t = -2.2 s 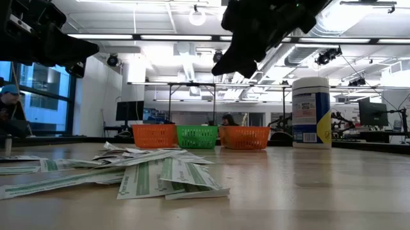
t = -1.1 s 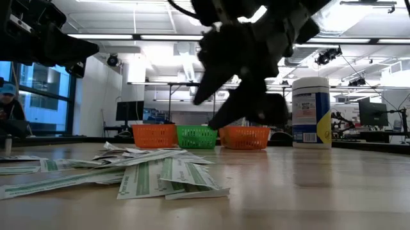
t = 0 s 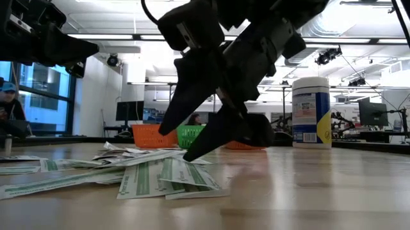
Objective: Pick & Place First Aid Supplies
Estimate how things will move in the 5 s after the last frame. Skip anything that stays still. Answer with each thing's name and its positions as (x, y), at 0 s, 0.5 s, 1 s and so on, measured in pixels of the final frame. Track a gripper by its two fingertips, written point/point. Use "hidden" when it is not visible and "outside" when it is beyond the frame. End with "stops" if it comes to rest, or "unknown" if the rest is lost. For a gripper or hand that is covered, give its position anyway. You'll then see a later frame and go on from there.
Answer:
narrow green-and-white bandage packet: (141, 159) (139, 158) (138, 160) (131, 158) (99, 136) (144, 112) (189, 89) (225, 84) (249, 91) (251, 108) (245, 124)
robot's right gripper: (163, 132)/(185, 156) (162, 134)/(179, 152) (168, 149)/(174, 154) (163, 143)/(163, 143) (131, 102)/(132, 102) (138, 64)/(138, 65) (195, 55)/(195, 55) (242, 66)/(242, 66) (256, 82)/(256, 82) (254, 99)/(254, 99) (250, 118)/(250, 118)

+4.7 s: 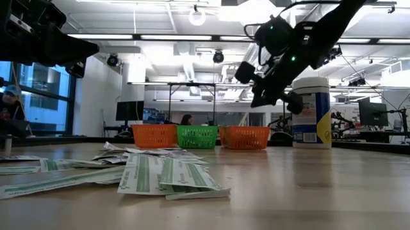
narrow green-and-white bandage packet: (247, 116) (244, 128) stops
robot's right gripper: (252, 107)/(252, 107) (250, 119)/(250, 119) (243, 119)/(250, 122) (246, 106)/(258, 112) (236, 90)/(247, 97) (228, 73)/(237, 81) (235, 65)/(243, 75) (241, 57)/(247, 69) (242, 69)/(243, 85) (222, 96)/(220, 114) (205, 92)/(210, 108)

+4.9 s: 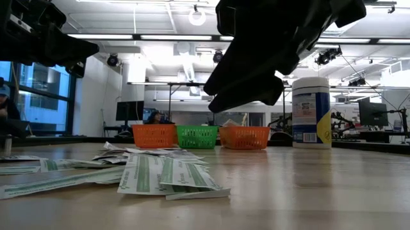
robot's left gripper: (97, 51)/(97, 51) (98, 42)/(98, 42) (94, 45)/(92, 44) (94, 83)/(80, 59) (99, 93)/(103, 67) (121, 112)/(132, 88) (125, 141)/(143, 120) (128, 154)/(147, 137) (136, 153)/(155, 134) (138, 154)/(157, 135) (144, 155)/(159, 141)
robot's right gripper: (206, 92)/(210, 108) (200, 89)/(208, 106) (197, 88)/(206, 104) (236, 70)/(245, 81) (252, 47)/(259, 54) (258, 58)/(264, 64) (261, 60)/(267, 66) stops

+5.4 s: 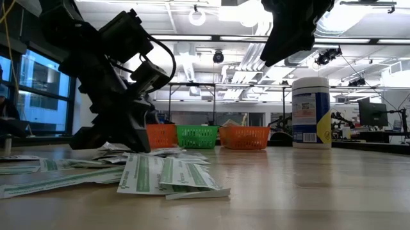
white-wrapped tan bandage: (161, 151) (163, 149) (174, 122) (186, 95) (166, 146) (162, 151) stops
robot's left gripper: (145, 153)/(147, 152) (147, 150)/(147, 150) (158, 123)/(158, 123) (173, 81)/(173, 81) (178, 73)/(178, 73) (159, 103)/(167, 90) (140, 128)/(155, 111) (151, 124)/(151, 112) (150, 119)/(139, 126) (161, 127)/(150, 138) (159, 137)/(147, 149)
robot's right gripper: (263, 61)/(267, 66) (263, 61)/(267, 66) (253, 47)/(258, 59) (238, 46)/(242, 65) (241, 46)/(244, 65) (241, 48)/(244, 66) (242, 49)/(245, 68) (243, 51)/(245, 69) (244, 55)/(247, 73) stops

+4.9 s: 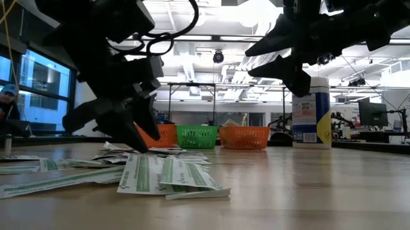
white-wrapped tan bandage: (162, 151) (163, 151) (165, 150) (168, 149) (168, 151) (167, 151) (174, 144) (198, 116) (221, 86) (230, 74) (234, 71)
robot's left gripper: (158, 137)/(147, 148) (163, 139)/(152, 153) (165, 138)/(156, 153) (167, 138)/(159, 152) (170, 145)/(164, 154) (165, 152)/(165, 152) (173, 141)/(173, 141) (192, 113)/(192, 113) (226, 70)/(226, 70) (224, 69)/(224, 69) (231, 63)/(231, 63)
robot's right gripper: (245, 56)/(247, 74) (245, 57)/(248, 74) (245, 57)/(248, 75) (245, 58)/(248, 75) (246, 58)/(248, 75) (246, 57)/(249, 76) (246, 57)/(249, 75) (253, 50)/(251, 69) (259, 70)/(254, 76) (255, 66)/(251, 70) (249, 64)/(245, 69)

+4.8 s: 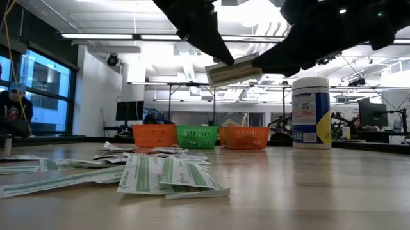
white-wrapped tan bandage: (234, 70) (234, 71) (236, 75) (238, 82) (242, 92) (240, 105) (238, 118) (239, 125) (240, 128) (240, 129) (240, 134)
robot's left gripper: (231, 63)/(231, 63) (231, 63)/(231, 63) (231, 63)/(231, 63) (211, 61)/(211, 64) (176, 62)/(177, 61) (145, 72)/(149, 68) (126, 77)/(130, 72) stops
robot's right gripper: (251, 65)/(247, 70) (247, 63)/(246, 64) (248, 62)/(248, 62) (252, 80)/(252, 80) (250, 85)/(250, 85) (251, 93)/(251, 93) (245, 109)/(245, 109) (249, 122)/(249, 122) (248, 121)/(251, 122) (242, 113)/(252, 121) (245, 90)/(255, 99)

